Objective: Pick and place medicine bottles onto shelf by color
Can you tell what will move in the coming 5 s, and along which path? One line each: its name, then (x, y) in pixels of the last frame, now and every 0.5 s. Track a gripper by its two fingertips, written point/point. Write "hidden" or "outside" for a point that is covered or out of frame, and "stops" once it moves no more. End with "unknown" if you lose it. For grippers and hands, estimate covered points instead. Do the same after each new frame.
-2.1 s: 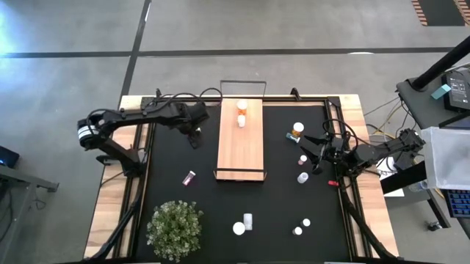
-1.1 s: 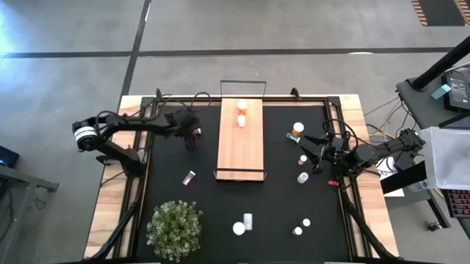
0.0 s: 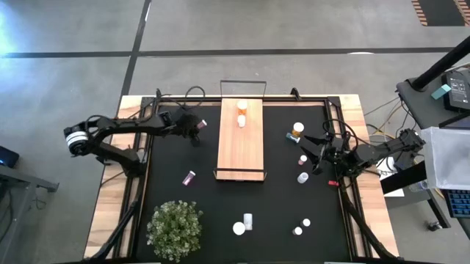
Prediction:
magenta medicine bottle with white cap: (201, 125) (208, 107) (220, 102) (231, 107) (234, 114) (237, 120) (237, 128) (237, 132) (239, 132) (243, 132) (246, 131)
robot's left gripper: (198, 126)/(200, 128) (206, 102)/(208, 104) (221, 103)/(223, 106) (234, 105)/(235, 108) (236, 113)/(236, 116) (237, 123)/(237, 126) (236, 134)/(235, 137) (235, 137)/(234, 139) (242, 138)/(241, 141) stops
robot's right gripper: (298, 148)/(302, 138) (300, 145)/(304, 136) (325, 124)/(324, 118) (321, 120)/(320, 114) (312, 105)/(318, 99) (295, 112)/(301, 106) (272, 128)/(279, 119) (260, 132)/(266, 121) (251, 128)/(253, 119) (248, 132)/(249, 123) (244, 132)/(245, 125)

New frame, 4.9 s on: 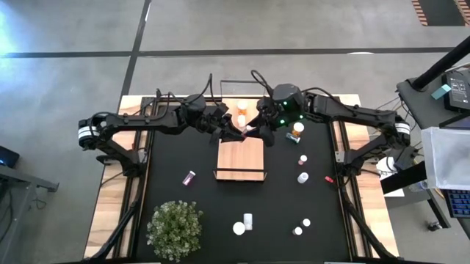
robot's left gripper: (245, 136)/(244, 138) (244, 137)/(244, 139) (245, 135)/(243, 139) (242, 129)/(241, 133) (231, 125)/(232, 127) (218, 116)/(216, 120) (208, 113)/(204, 119) stops
robot's right gripper: (245, 132)/(246, 124) (243, 131)/(244, 127) (244, 132)/(244, 128) (251, 129)/(252, 126) (247, 131)/(250, 129) (239, 134)/(243, 132) (239, 135)/(242, 132) (238, 138)/(241, 134) (237, 137)/(241, 134) (237, 139)/(241, 134) (236, 137)/(242, 130)

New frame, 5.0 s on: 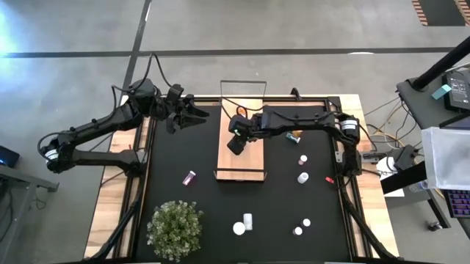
robot's left gripper: (209, 115)/(206, 120) (209, 115)/(206, 120) (209, 115)/(206, 120) (209, 115)/(206, 120) (211, 115)/(208, 119) (218, 116)/(216, 121) (218, 117)/(216, 121) (218, 116)/(216, 121) (218, 117)/(216, 121) (214, 117)/(211, 121) (209, 116)/(205, 121)
robot's right gripper: (236, 137)/(242, 130) (258, 139)/(265, 132) (290, 152)/(299, 145) (295, 162)/(304, 156) (294, 164)/(303, 160) (290, 162)/(298, 159) (289, 159)/(295, 157) (285, 158)/(290, 156) (266, 151)/(270, 148) (250, 150)/(255, 147) (241, 151)/(245, 148)

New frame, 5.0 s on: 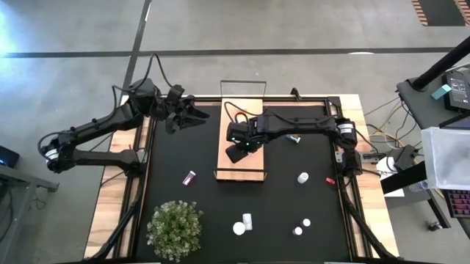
robot's left gripper: (209, 116)/(205, 121) (208, 117)/(205, 122) (208, 117)/(205, 122) (208, 118)/(204, 123) (208, 118)/(204, 123) (208, 118)/(204, 123) (208, 118)/(204, 123) (192, 142)/(195, 144) (175, 163)/(182, 165) (178, 172)/(185, 176) (183, 173)/(190, 178)
robot's right gripper: (241, 151)/(245, 148) (239, 153)/(243, 150) (238, 154)/(243, 151) (237, 154)/(242, 151) (237, 154)/(241, 151) (236, 155)/(242, 150) (238, 146)/(244, 140) (261, 126)/(267, 118) (275, 115)/(281, 107) stops

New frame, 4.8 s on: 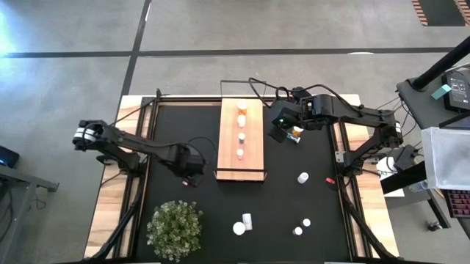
pink labelled medicine bottle: (189, 177) (189, 177) hidden hidden (196, 151) (212, 141) (230, 130) (234, 129) (235, 129) (238, 128) (250, 129)
robot's left gripper: (183, 172)/(189, 177) (183, 177)/(189, 182) (182, 178)/(186, 181) (188, 178)/(191, 180) (191, 162)/(195, 164) (216, 143)/(218, 146) (233, 131)/(234, 136) (234, 130)/(236, 135) (235, 131)/(236, 135) (234, 130)/(237, 137) (231, 125)/(235, 135)
robot's right gripper: (275, 116)/(281, 107) (276, 116)/(282, 107) (276, 116)/(282, 107) (276, 116)/(282, 107) (272, 117)/(277, 107) (241, 130)/(242, 119) (236, 134)/(237, 123) (234, 130)/(235, 121) (235, 128)/(235, 123) (241, 127)/(241, 122) (254, 124)/(256, 119)

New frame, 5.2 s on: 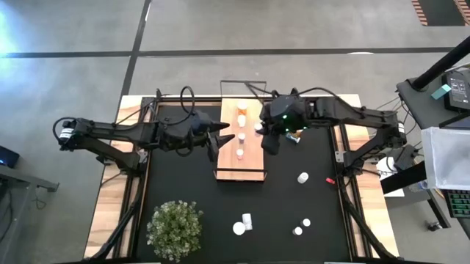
pink labelled medicine bottle: (258, 130) (258, 144) (259, 151) (257, 154) (256, 154) stops
robot's right gripper: (257, 130)/(258, 126) (257, 146)/(257, 141) (257, 152)/(257, 148) (253, 154)/(253, 150) (255, 155)/(255, 150) (254, 155)/(254, 151) (251, 156)/(251, 152) (252, 157)/(251, 151) (255, 158)/(255, 151) (272, 157)/(272, 150) (288, 154)/(290, 149)

